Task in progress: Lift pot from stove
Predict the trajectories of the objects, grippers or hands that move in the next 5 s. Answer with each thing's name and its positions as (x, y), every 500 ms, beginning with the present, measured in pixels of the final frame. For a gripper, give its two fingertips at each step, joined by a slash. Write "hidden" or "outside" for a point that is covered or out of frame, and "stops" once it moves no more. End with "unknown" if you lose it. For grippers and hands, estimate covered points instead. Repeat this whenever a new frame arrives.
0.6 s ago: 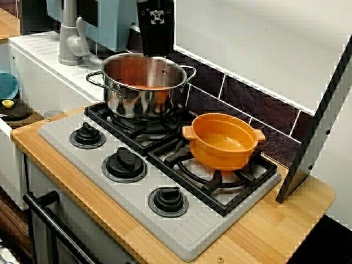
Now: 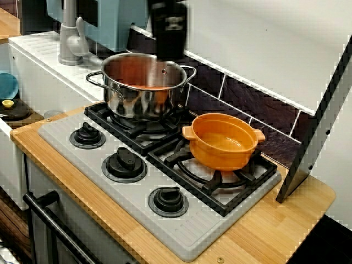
orange pot: (223, 142) (223, 142) (223, 142) (223, 142) (223, 142) (223, 142) (223, 142) (223, 142) (223, 142) (220, 144) (215, 147)
black robot gripper: (171, 59)/(164, 38) (192, 86)/(185, 63) (214, 113)/(206, 87) (236, 140)/(227, 111) (229, 149)/(221, 119) (218, 153)/(210, 123) (218, 156)/(209, 126) (217, 158)/(208, 129) (216, 170)/(206, 139) (212, 182)/(204, 149) (208, 189)/(202, 158)

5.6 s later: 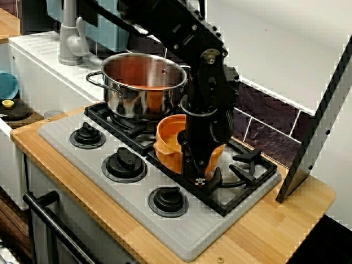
orange pot: (191, 145) (187, 125) (182, 100) (175, 68) (169, 34) (167, 22) (166, 21) (165, 20) (165, 17) (166, 12) (166, 12)
black robot gripper: (195, 185)/(194, 172) (191, 161)/(190, 149) (186, 132)/(185, 122) (181, 96)/(180, 87) (175, 59)/(174, 51) (173, 46)/(172, 39) (173, 44)/(171, 37) (172, 43)/(171, 36) (172, 41)/(171, 34) (173, 35)/(172, 28) (173, 34)/(172, 28)

